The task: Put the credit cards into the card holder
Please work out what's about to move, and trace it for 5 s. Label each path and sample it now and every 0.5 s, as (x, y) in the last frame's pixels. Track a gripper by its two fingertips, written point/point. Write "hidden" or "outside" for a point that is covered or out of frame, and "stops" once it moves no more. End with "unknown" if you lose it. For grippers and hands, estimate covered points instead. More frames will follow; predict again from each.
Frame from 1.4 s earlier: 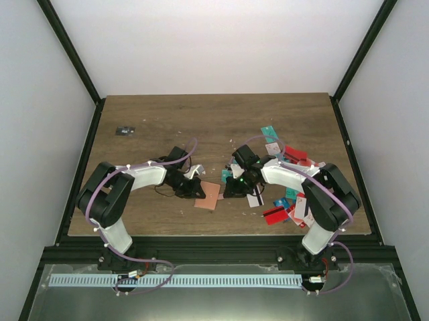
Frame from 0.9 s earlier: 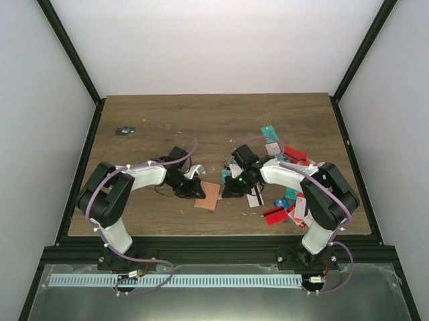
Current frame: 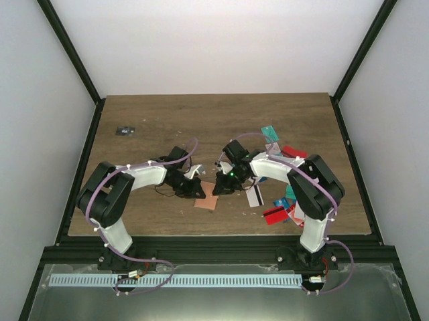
robot's right gripper: (214, 194)/(214, 194) (212, 195)/(212, 195) (211, 195)/(211, 195) (211, 195)/(211, 195) (210, 196)/(211, 196) (210, 198)/(210, 198) (210, 198)/(211, 198) (210, 198)/(210, 198) (207, 198)/(209, 198) (202, 195)/(209, 196) (196, 193)/(205, 193)

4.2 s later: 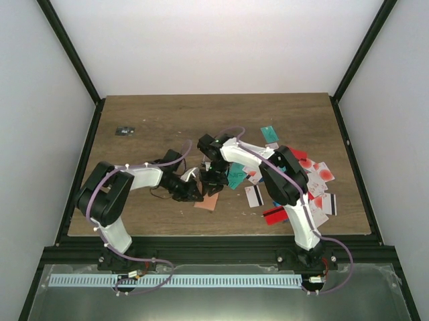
salmon leather card holder: (207, 195) (207, 195) (207, 195) (204, 195) (201, 194) (176, 193) stops
robot's left gripper: (203, 201)/(204, 201) (201, 202)/(202, 202) (192, 198)/(198, 197) (191, 202)/(196, 202) (186, 196)/(193, 196) (157, 176)/(169, 173) (146, 165)/(166, 160) (127, 132)/(152, 125) (113, 148)/(140, 144) (119, 157)/(143, 153) (119, 149)/(143, 147)
robot's right gripper: (204, 197)/(210, 197) (199, 195)/(207, 195) (197, 190)/(209, 189) (208, 197)/(218, 196) (202, 195)/(210, 194) (178, 193)/(185, 193) (170, 177)/(186, 175) (213, 125)/(235, 121) (260, 142)/(288, 139) (279, 159)/(304, 159) (278, 150)/(302, 148)

